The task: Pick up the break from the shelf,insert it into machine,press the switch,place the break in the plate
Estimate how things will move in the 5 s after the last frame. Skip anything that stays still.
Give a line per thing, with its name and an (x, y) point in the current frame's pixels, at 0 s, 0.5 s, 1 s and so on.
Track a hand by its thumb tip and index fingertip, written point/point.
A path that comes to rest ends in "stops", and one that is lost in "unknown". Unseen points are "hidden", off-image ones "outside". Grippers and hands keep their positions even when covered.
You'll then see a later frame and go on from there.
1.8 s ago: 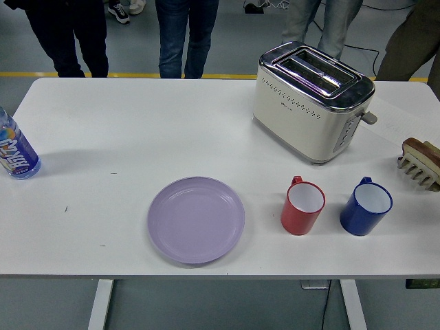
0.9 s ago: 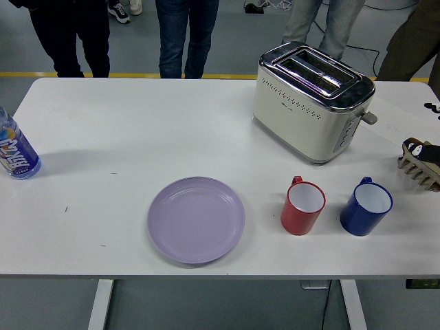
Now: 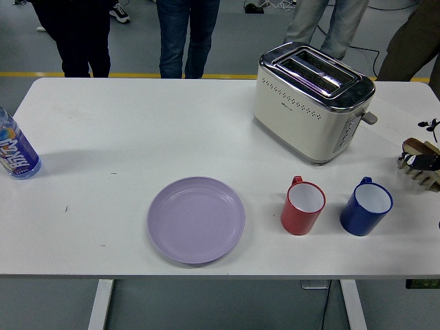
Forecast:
slice of bread: (423, 164) (423, 164) (423, 164) (424, 163) (425, 161) (427, 156) (431, 142) (434, 119) (437, 98) (438, 83) (439, 77)
black and white robot hand: (404, 155)/(419, 124) (407, 156)/(420, 131) (410, 156)/(421, 136) (414, 154)/(422, 140) (419, 148)/(425, 137) (424, 140)/(429, 129) (433, 122)/(437, 113) outside outside outside outside

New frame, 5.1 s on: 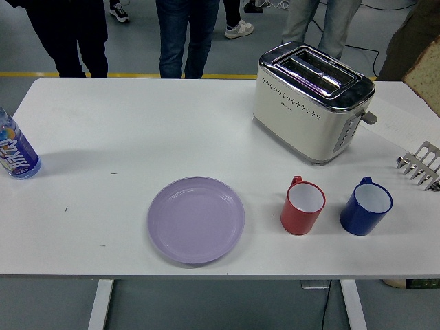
slice of bread: (439, 76) (431, 71) (421, 59) (410, 50) (403, 47) (387, 43) (370, 40) (351, 39) (337, 36) (325, 40) (320, 43)
black and white robot hand: outside (439, 42)/(439, 34) (434, 27)/(439, 19) (423, 18)/(429, 11) (415, 14)/(419, 8) (395, 9)/(401, 4) (376, 7)/(382, 2) (355, 7)/(362, 2) (338, 5)/(346, 1) (327, 8)/(334, 3) (319, 12)/(326, 7)

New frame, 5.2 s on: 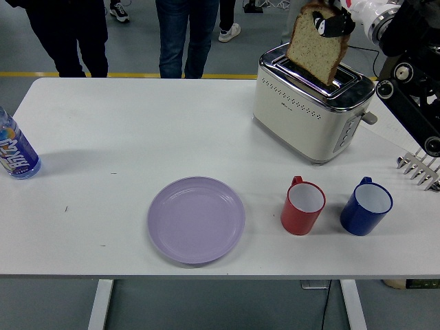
slice of bread: (318, 44) (316, 45) (320, 49) (320, 56) (321, 58) (320, 60) (307, 78) stops
black and white robot hand: (316, 14)/(322, 8) (313, 17)/(319, 11) (317, 21)/(321, 14) (318, 30)/(321, 22) (320, 32)/(322, 24) (320, 37)/(321, 23) (316, 42)/(317, 10) (331, 30)/(341, 2) (354, 25)/(370, 3) (386, 40)/(385, 22) (394, 73)/(391, 55)

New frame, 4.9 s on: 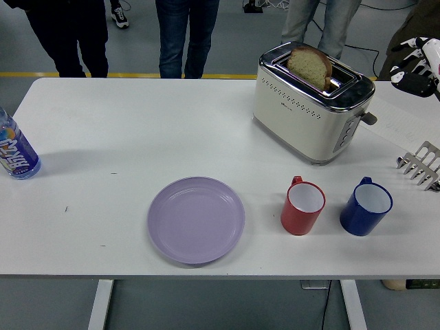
slice of bread: (307, 78) (307, 78) (307, 78) (307, 78) (307, 78) (307, 79) (307, 80) (305, 86) (303, 90) (302, 93) (311, 77)
gray toaster lever: (369, 118) (369, 118) (369, 118) (369, 118) (369, 118) (368, 119) (368, 121) (364, 127) (362, 131) (360, 136) (366, 123)
black and white robot hand: (395, 69)/(392, 49) (393, 88)/(389, 77) (388, 105)/(384, 96) (379, 119)/(374, 109) (378, 123)/(372, 115) (377, 125)/(370, 119) (376, 127)/(369, 121) (373, 133)/(366, 126) (372, 138)/(364, 131) (370, 144)/(362, 137) (371, 151)/(364, 144)

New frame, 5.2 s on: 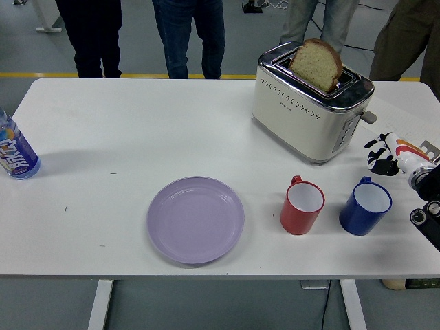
slice of bread: (314, 71) (307, 76) stops
black and white robot hand: (372, 153)/(365, 146) (380, 149)/(374, 142) (399, 133)/(394, 126) (413, 105)/(410, 92) (409, 78)/(409, 57) (381, 57)/(386, 33) (348, 45)/(355, 22) (322, 43)/(329, 19) (311, 46)/(320, 19) (299, 48)/(309, 25) (295, 55)/(306, 31)

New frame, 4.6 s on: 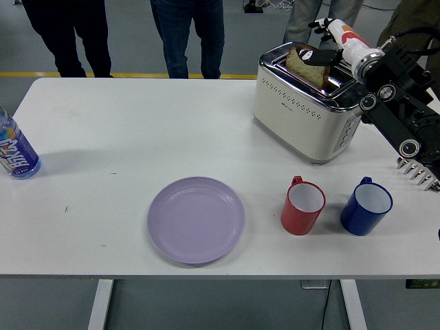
slice of bread: (305, 76) (305, 76) (305, 76) (305, 76) (305, 77) (304, 78) (303, 78) (302, 78) (302, 76) (309, 61) (318, 42)
black and white robot hand: (298, 49)/(309, 25) (294, 56)/(306, 32) (293, 60)/(306, 35) (294, 61)/(305, 39) (292, 64)/(304, 43) (291, 65)/(303, 45) (295, 64)/(303, 47) (299, 63)/(305, 48) (298, 60)/(302, 47) (307, 43)/(311, 31) (318, 22)/(323, 13)

